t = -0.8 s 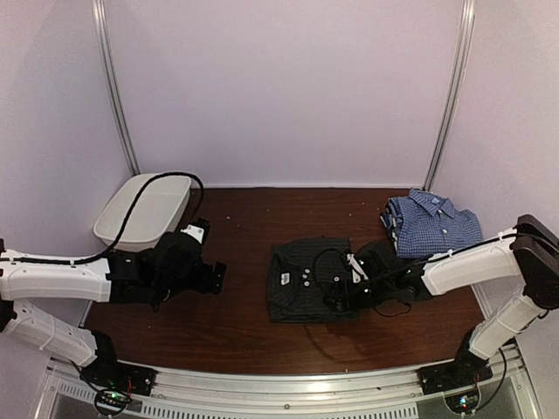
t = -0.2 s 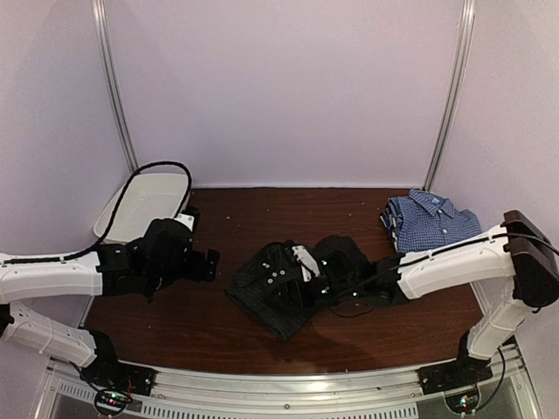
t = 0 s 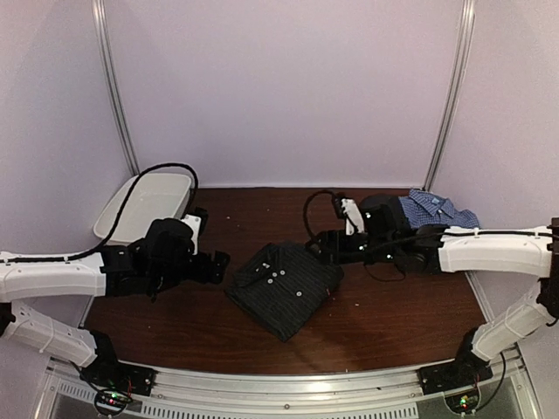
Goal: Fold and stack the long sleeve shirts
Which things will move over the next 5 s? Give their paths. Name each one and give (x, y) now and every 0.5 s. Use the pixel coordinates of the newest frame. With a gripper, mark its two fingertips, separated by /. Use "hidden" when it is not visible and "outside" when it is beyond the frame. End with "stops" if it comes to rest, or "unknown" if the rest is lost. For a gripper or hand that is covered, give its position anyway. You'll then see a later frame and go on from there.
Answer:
dark pinstriped folded shirt: (285, 289) (285, 289) (285, 289) (285, 289) (285, 289) (285, 289) (285, 292) (283, 300) (280, 302) (279, 302) (304, 272)
blue checked folded shirt stack: (431, 227) (431, 227) (422, 229) (410, 235) (387, 253) stops
robot's left gripper: (195, 249)/(229, 258) (213, 253)/(244, 264) (209, 254)/(240, 265) (205, 253)/(237, 264) (206, 273)/(236, 280) (220, 300)/(246, 297) (227, 307)/(251, 299) (216, 308)/(239, 298) (207, 313)/(232, 305) (224, 311)/(240, 306) (242, 307)/(243, 307)
robot's right gripper: (307, 246)/(330, 245) (413, 191)/(435, 202) (427, 205)/(447, 216) (400, 219)/(421, 224) (371, 227)/(398, 232) (309, 230)/(336, 224) (294, 264)/(317, 254) (301, 290)/(324, 285) (310, 284)/(336, 281) (303, 290)/(325, 289) (305, 297)/(308, 297)

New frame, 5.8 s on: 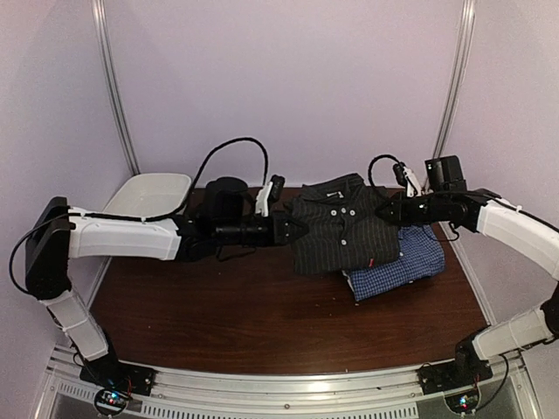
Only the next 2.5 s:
dark pinstriped folded shirt: (343, 225) (367, 236) (390, 247) stops
robot's left gripper: (306, 230)/(306, 230) (369, 239)/(370, 239) (365, 254)/(365, 254) (350, 262)/(362, 264) (309, 217)/(330, 220) (186, 188)/(217, 189)
robot's right gripper: (378, 212)/(379, 213) (425, 219)/(426, 220) (417, 228)/(419, 229) (426, 215)/(442, 220) (425, 190)/(446, 196) (418, 192)/(439, 197)

